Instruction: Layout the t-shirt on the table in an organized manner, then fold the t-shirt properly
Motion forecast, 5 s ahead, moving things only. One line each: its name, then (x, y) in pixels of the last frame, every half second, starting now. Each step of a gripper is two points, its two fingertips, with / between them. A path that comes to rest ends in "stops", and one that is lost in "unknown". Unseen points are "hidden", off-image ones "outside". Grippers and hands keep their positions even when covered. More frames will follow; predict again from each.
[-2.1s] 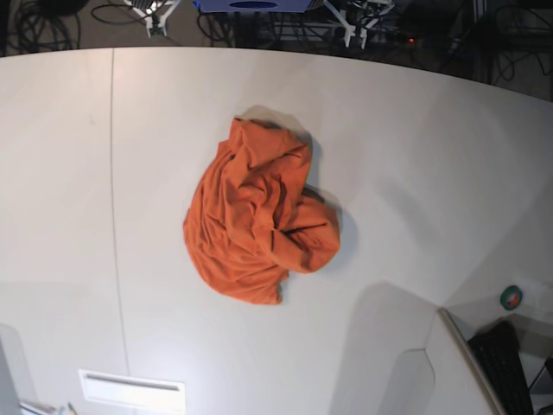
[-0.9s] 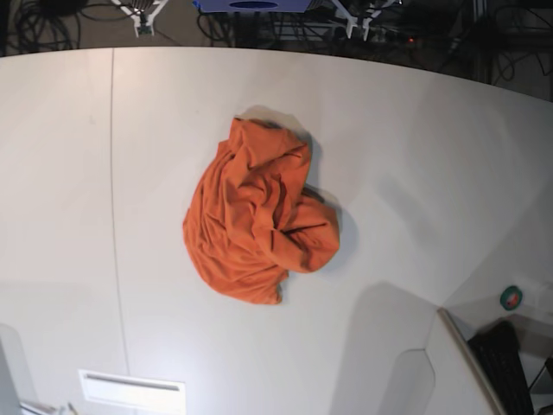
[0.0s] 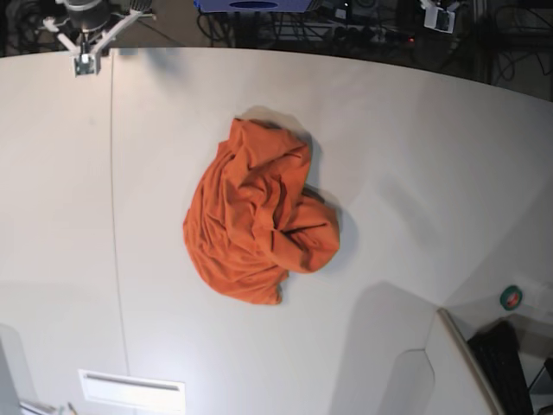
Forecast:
orange t-shirt: (257, 216) (257, 216) (257, 216) (255, 214) (244, 206) (233, 198) (227, 193) stops
robot's left gripper: (399, 23)/(398, 23) (479, 104)/(474, 105) (509, 105)/(485, 111) (497, 103)/(475, 110) (497, 121)/(475, 129) (436, 166)/(410, 168) (355, 241)/(331, 246) (320, 228)/(309, 235) (316, 256)/(316, 256) (308, 229)/(289, 244) (326, 234)/(305, 248)
robot's right gripper: (103, 56)/(102, 56) (249, 182)/(247, 183) (292, 212)/(258, 223) (268, 222)/(267, 222) (178, 180)/(177, 180) (137, 165)/(136, 166) (122, 155)/(121, 155) (124, 154)/(123, 154) (122, 171)/(121, 171) stops

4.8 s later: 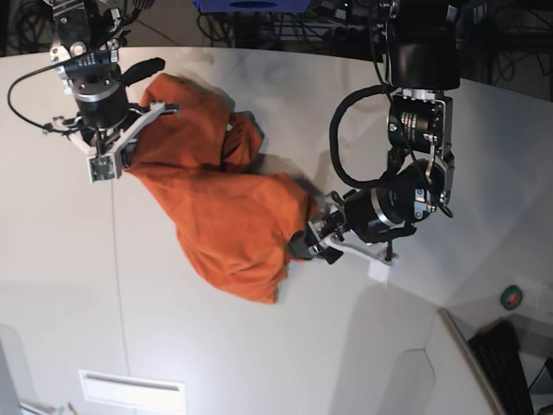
robot's left gripper: (315, 237)/(295, 251) (366, 214)/(333, 233) (437, 186)/(403, 211) (450, 142)/(419, 169) (445, 138)/(414, 166) (445, 138)/(415, 167) (446, 141)/(415, 169) (446, 141)/(415, 169) (446, 141)/(415, 169) (438, 139)/(409, 168) (421, 122)/(399, 157)
robot's right gripper: (123, 170)/(122, 170) (123, 168)/(122, 168) (127, 170)/(126, 170) (137, 162)/(136, 162) (137, 149)/(136, 149) (137, 149)/(136, 149) (137, 155)/(136, 155) (136, 157)/(136, 157) stops

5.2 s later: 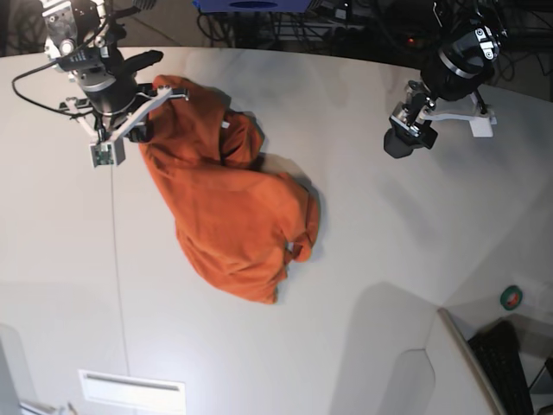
robot's left gripper: (416, 115)/(394, 151) (417, 118)/(395, 154) (454, 150)/(427, 181) (404, 207)/(370, 233) (402, 206)/(370, 234) (407, 205)/(373, 230) (369, 236)/(320, 250) (352, 211)/(310, 233) (481, 142)/(448, 161) (415, 169)/(377, 187) (300, 220)/(261, 240)
robot's right gripper: (141, 145)/(140, 145) (173, 138)/(172, 138) (171, 158)/(170, 158) (168, 164)/(167, 164) (167, 163)/(167, 163) (167, 163)/(135, 161) (140, 178)/(109, 175) (152, 172)/(120, 169) (162, 169)/(131, 167) (154, 159)/(142, 158) (159, 152)/(140, 151)

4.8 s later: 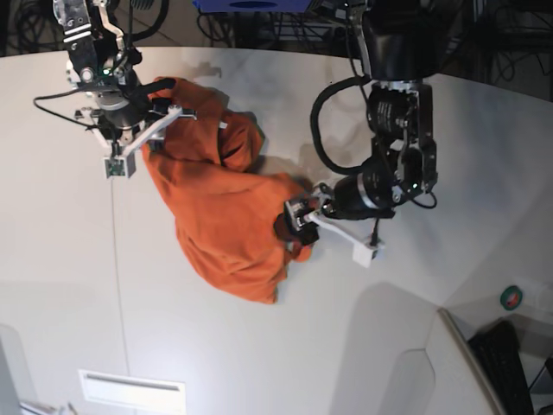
orange t-shirt: (227, 195) (225, 195) (206, 264) (189, 313) (191, 263) (191, 227) (191, 212) stops
robot's left gripper: (325, 214)/(283, 232) (286, 219)/(264, 229) (284, 316)/(281, 317) outside (272, 254)/(270, 255) (282, 190)/(280, 190) (405, 173)/(367, 194) (390, 150)/(355, 176) (388, 157)/(362, 187) (397, 155)/(372, 186) (397, 155)/(372, 186)
robot's right gripper: (158, 153)/(140, 151) (156, 152)/(142, 151) (126, 233)/(123, 233) (21, 411)/(19, 411) (97, 235)/(95, 234) (103, 161)/(101, 161) (104, 142)/(102, 142) (149, 154)/(119, 155) (157, 163)/(127, 167) (156, 163)/(126, 167) (157, 173)/(127, 177)

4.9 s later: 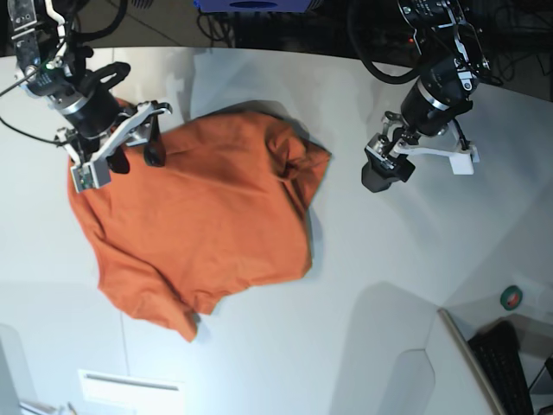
orange t-shirt: (191, 212) (191, 212) (191, 212) (191, 212) (191, 212) (191, 212) (169, 209) (149, 207) (143, 207) stops
robot's left gripper: (397, 155)/(372, 186) (401, 158)/(375, 189) (375, 176)/(375, 176) (362, 157)/(347, 162) (442, 155)/(442, 155) (491, 130)/(491, 130) (491, 132)/(491, 132) (494, 131)/(494, 131) (513, 135)/(513, 136) (516, 130)/(516, 130) (515, 126)/(515, 127)
robot's right gripper: (157, 170)/(127, 175) (148, 174)/(131, 176) (134, 183)/(133, 183) (134, 178)/(134, 178) (104, 245)/(104, 245) (100, 249)/(100, 249) (92, 234)/(91, 234) (32, 232)/(32, 232) (107, 239)/(107, 239) (271, 199)/(234, 220) (255, 196)/(225, 209)

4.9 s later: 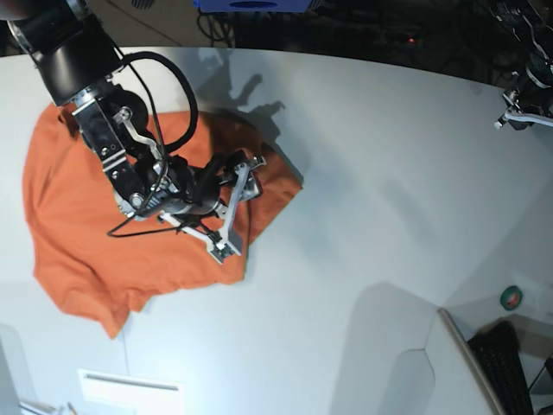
orange t-shirt: (143, 207) (143, 207) (144, 207) (150, 200) (155, 194) (155, 193) (155, 192) (152, 208) (150, 226) (149, 234) (149, 234)
robot's left gripper: (515, 126)/(515, 126) (515, 127)/(515, 127) (515, 127)/(515, 127) (515, 127)/(515, 127) (448, 140)/(448, 140) (268, 195)/(268, 195) (268, 189)/(268, 189) (312, 272)/(312, 272) (296, 234)/(296, 234) (223, 184)/(200, 194) (238, 203)/(192, 217)
robot's right gripper: (257, 199)/(227, 213) (245, 189)/(235, 194) (262, 176)/(261, 176) (303, 129)/(302, 130) (243, 151)/(236, 156) (73, 186)/(72, 186) (62, 183)/(62, 183) (56, 233)/(55, 233) (13, 257)/(13, 256) (29, 222)/(29, 222) (29, 217)/(29, 217)

